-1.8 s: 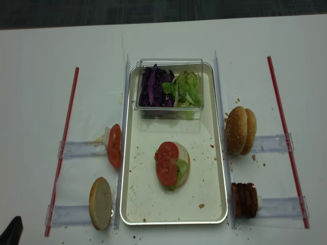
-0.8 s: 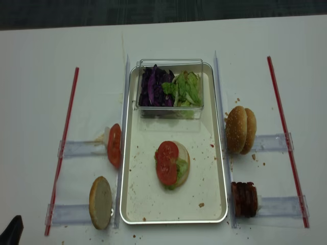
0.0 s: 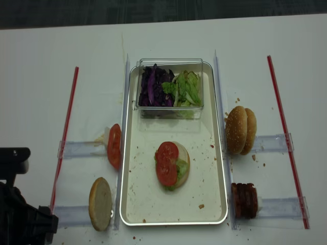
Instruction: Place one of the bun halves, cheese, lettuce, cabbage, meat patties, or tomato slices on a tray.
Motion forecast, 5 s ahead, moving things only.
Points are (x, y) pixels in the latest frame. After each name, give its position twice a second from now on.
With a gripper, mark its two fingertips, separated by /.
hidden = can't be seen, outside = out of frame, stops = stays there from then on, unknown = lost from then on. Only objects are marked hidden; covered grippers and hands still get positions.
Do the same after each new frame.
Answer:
purple cabbage piece: (153, 86) (153, 86) (153, 86) (153, 86) (153, 86) (153, 86) (153, 86) (153, 86) (152, 87) (150, 74) (146, 62)
black robot gripper: (9, 244)/(50, 243) (23, 189)/(59, 186) (42, 106)/(72, 105) (60, 79)/(87, 79) (105, 71)/(131, 77) (141, 78)/(163, 85) (143, 86)/(163, 93) (145, 91)/(161, 96) (148, 92)/(157, 96) (149, 76)/(154, 78) (146, 62)/(150, 64)

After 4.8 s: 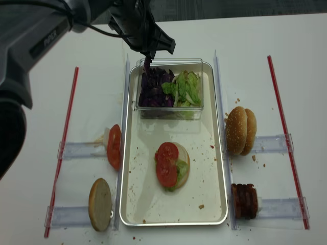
purple cabbage piece: (149, 57) (144, 68) (138, 79) (120, 109) (122, 136) (155, 157) (161, 163) (163, 162) (165, 158) stops
black robot gripper: (148, 58)/(153, 59) (143, 68)/(148, 69) (138, 78)/(143, 79) (120, 107)/(125, 109) (122, 133)/(128, 135) (155, 153)/(160, 155) (162, 160)/(167, 162) (163, 159)/(168, 161) (157, 156)/(176, 169) (159, 143)/(183, 160) (153, 108)/(182, 127)

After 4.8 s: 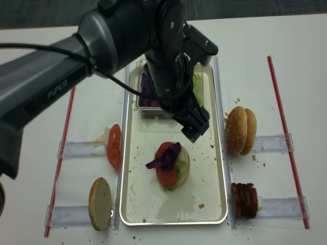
black robot gripper: (165, 121)/(193, 141) (128, 79)/(159, 97) (61, 48)/(98, 56) (40, 50)/(78, 52) (30, 103)/(69, 104) (4, 176)/(51, 179) (1, 226)/(38, 226) (0, 236)/(28, 234) (0, 230)/(21, 229) (0, 228)/(21, 227) (0, 219)/(25, 218)

